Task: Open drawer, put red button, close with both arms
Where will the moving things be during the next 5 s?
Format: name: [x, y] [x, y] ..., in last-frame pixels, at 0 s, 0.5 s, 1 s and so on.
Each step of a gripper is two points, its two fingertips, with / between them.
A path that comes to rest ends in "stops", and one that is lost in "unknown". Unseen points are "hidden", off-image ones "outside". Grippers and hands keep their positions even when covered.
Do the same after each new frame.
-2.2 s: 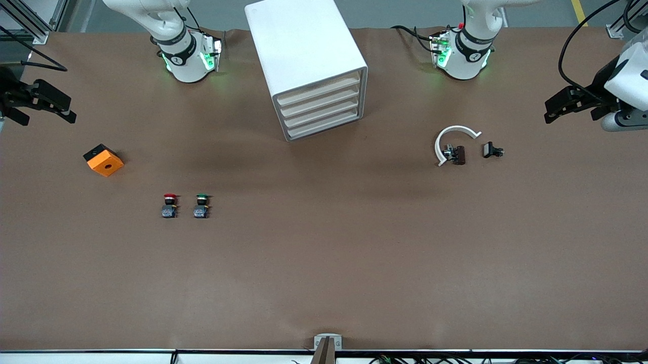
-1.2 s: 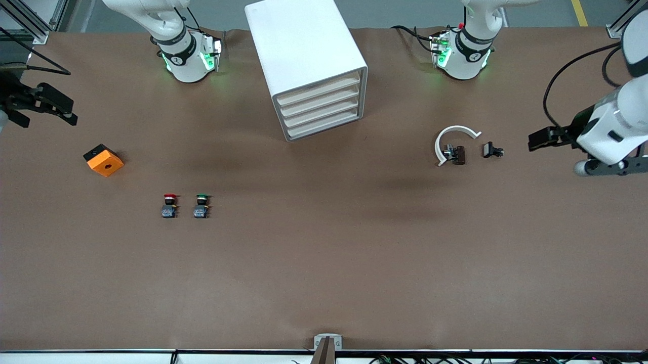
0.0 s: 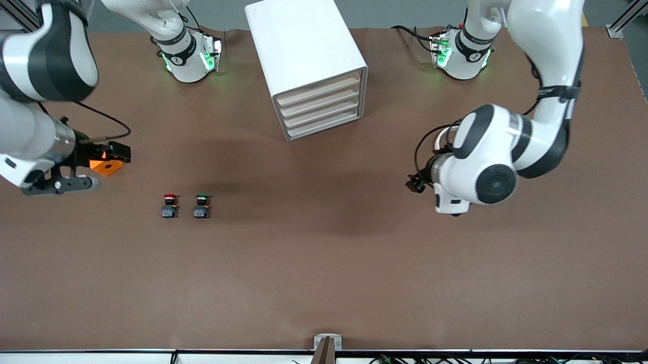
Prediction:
red push button: [169, 206] [169, 206] [169, 206] [169, 206] [169, 206] [169, 206] [168, 206] [168, 206] [167, 204] [168, 191] [172, 169]
white cabinet drawer: [310, 71] [310, 71] [310, 71] [310, 71] [310, 71] [310, 71] [310, 71] [310, 71] [311, 74] [316, 87] [325, 106]
robot's left gripper: [412, 175]/[434, 153] [395, 182]/[405, 154] [373, 172]/[375, 145] [340, 146]/[341, 122] [329, 131]/[327, 111] [323, 118]/[321, 102] [319, 105]/[317, 94] [318, 101]/[316, 93] [318, 98]/[317, 96] [325, 111]/[325, 110] [335, 132]/[334, 130]
robot's right gripper: [90, 163]/[128, 159] [120, 191]/[152, 187] [138, 204]/[166, 201] [148, 206]/[175, 204] [152, 207]/[178, 205] [155, 208]/[179, 205] [162, 209]/[174, 207] [162, 209]/[174, 207] [163, 206]/[175, 205] [159, 194]/[172, 193] [163, 170]/[179, 171]

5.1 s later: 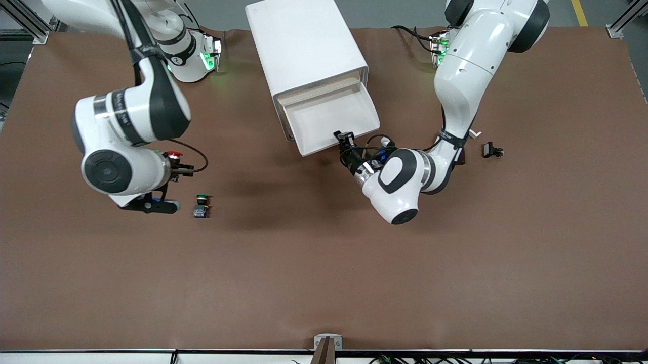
red push button: [172, 166] hidden [310, 124] [318, 126] [332, 128] [334, 127] [333, 126] [332, 125] stops
robot's left gripper: [336, 134]/[335, 132] [341, 151]/[341, 142] [362, 179]/[361, 153] [401, 199]/[402, 168] [447, 212]/[453, 180] [453, 208]/[474, 182] [453, 196]/[482, 181] [419, 191]/[448, 180] [384, 176]/[412, 168] [365, 168]/[392, 162] [345, 158]/[372, 154]
robot's right gripper: [167, 166]/[183, 167] [224, 133]/[238, 139] [280, 114]/[291, 124] [316, 117]/[325, 128] [326, 120]/[335, 130] [327, 117]/[338, 130] [321, 116]/[339, 138] [278, 99]/[301, 125] [216, 87]/[246, 105] [136, 107]/[169, 113] [76, 129]/[113, 128]

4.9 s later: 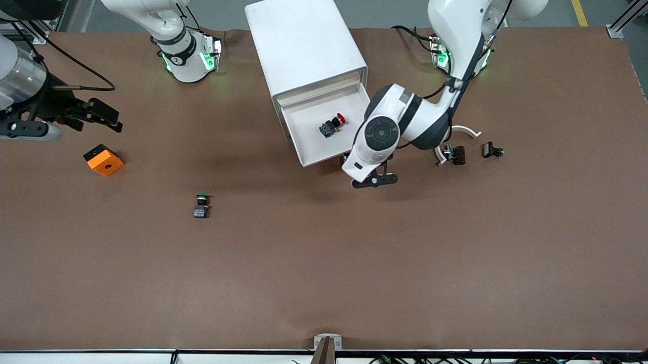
red push button: [332, 125] [325, 112] [320, 101] hidden hidden hidden hidden hidden hidden hidden hidden
white cabinet drawer: [330, 119] [324, 105] [318, 91] [315, 82] [311, 73] stops
robot's left gripper: [350, 161]/[377, 157] [332, 147]/[358, 143] [317, 131]/[343, 127] [308, 116]/[333, 111] [307, 116]/[333, 111] [333, 164]/[359, 155] [404, 192]/[434, 181] [496, 176]/[533, 168] [542, 145]/[583, 139] [540, 121]/[581, 115] [532, 108]/[574, 103]
robot's right gripper: [83, 128]/[120, 128] [61, 128]/[100, 126] [50, 120]/[90, 119] [47, 120]/[87, 118] stops

